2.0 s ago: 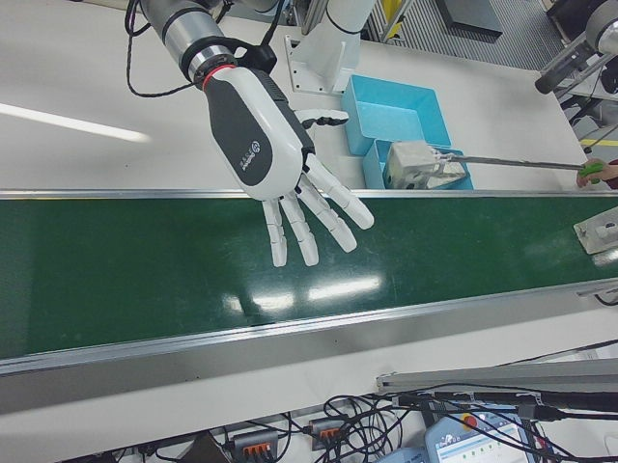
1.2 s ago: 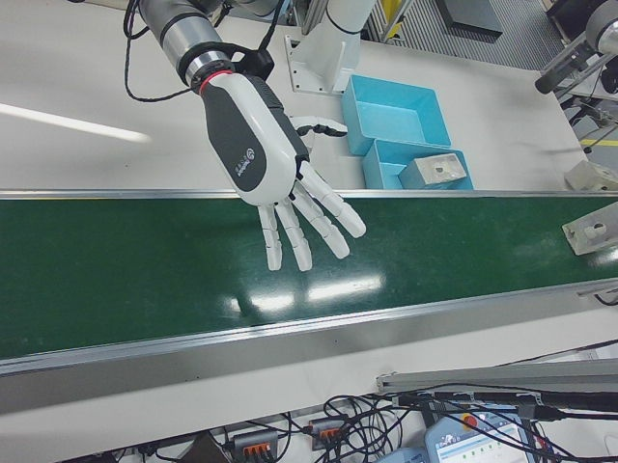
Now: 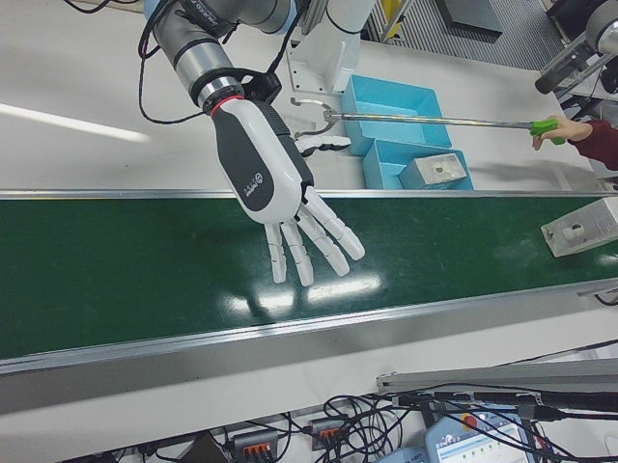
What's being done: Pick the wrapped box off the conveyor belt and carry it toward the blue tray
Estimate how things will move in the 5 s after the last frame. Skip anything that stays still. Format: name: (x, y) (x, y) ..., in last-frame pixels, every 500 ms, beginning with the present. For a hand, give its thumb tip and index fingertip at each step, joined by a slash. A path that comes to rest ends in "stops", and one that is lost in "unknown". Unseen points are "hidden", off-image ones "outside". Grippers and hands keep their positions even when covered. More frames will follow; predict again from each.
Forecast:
wrapped white box: (586, 227) (580, 227) (573, 227) (566, 227) (558, 227) (550, 228) (542, 229) (533, 229) (523, 230) (509, 230) (499, 230)
wrapped white box: (614, 181) (603, 178) (592, 174) (582, 172) (583, 173) (584, 174) (584, 175) (585, 176) (589, 177) (608, 172) (606, 174)
wrapped white box: (433, 174) (433, 174) (433, 174) (438, 172) (465, 161) (492, 151) (519, 141) (543, 139) (570, 137) (602, 136) (599, 144)
reacher tool with green handle: (430, 121) (495, 124) (559, 128) (611, 131) (605, 132) (599, 133) (588, 131) (549, 115) (516, 102) stops
white five-fingered robot hand: (350, 142)/(361, 256) (347, 138)/(356, 259) (345, 134)/(350, 263) (344, 129)/(347, 265) (348, 125)/(351, 259) (353, 120)/(356, 253) (356, 115)/(360, 247) (357, 110)/(362, 242) (358, 109)/(362, 240) (357, 123)/(358, 252) (358, 125)/(360, 254)
human hand: (547, 120)/(536, 148) outside outside outside outside outside outside outside (580, 114)/(581, 125) outside outside

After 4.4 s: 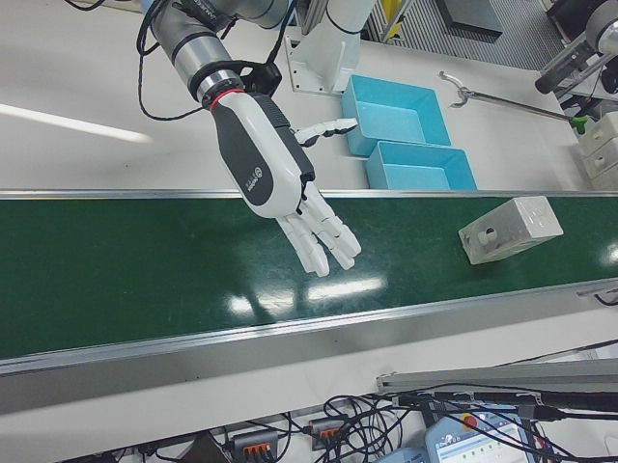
wrapped white box: (511, 230) (500, 230) (490, 230) (479, 231) (467, 231) (454, 232) (441, 233) (429, 233) (415, 233) (402, 233) (390, 233)
wrapped white box: (603, 135) (600, 143) (597, 151) (595, 156) stops
white five-fingered robot hand: (356, 123)/(358, 252) (358, 125)/(360, 254) (360, 127)/(361, 255) (361, 129)/(361, 257) (360, 132)/(360, 259) (362, 142)/(362, 266) (365, 157)/(367, 277) (369, 171)/(372, 287) (375, 178)/(380, 290) (379, 183)/(385, 292) (378, 186)/(384, 293)

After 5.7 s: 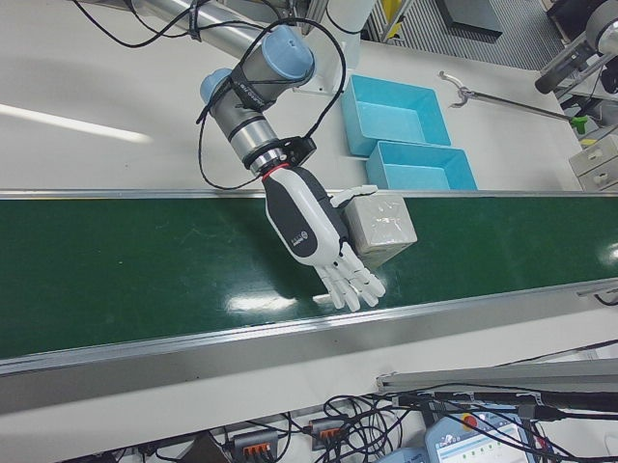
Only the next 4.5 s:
wrapped white box: (374, 231) (388, 201) (403, 171) (428, 135) (471, 86) (477, 74) (472, 73) (463, 91) (451, 124) (439, 157)
white five-fingered robot hand: (377, 189)/(383, 293) (393, 163)/(395, 251) (409, 136)/(406, 208) (433, 100)/(429, 173) (473, 55)/(474, 119) (475, 45)/(483, 101) (466, 47)/(479, 95) (461, 46)/(484, 88) (461, 44)/(495, 80) (461, 42)/(506, 73)

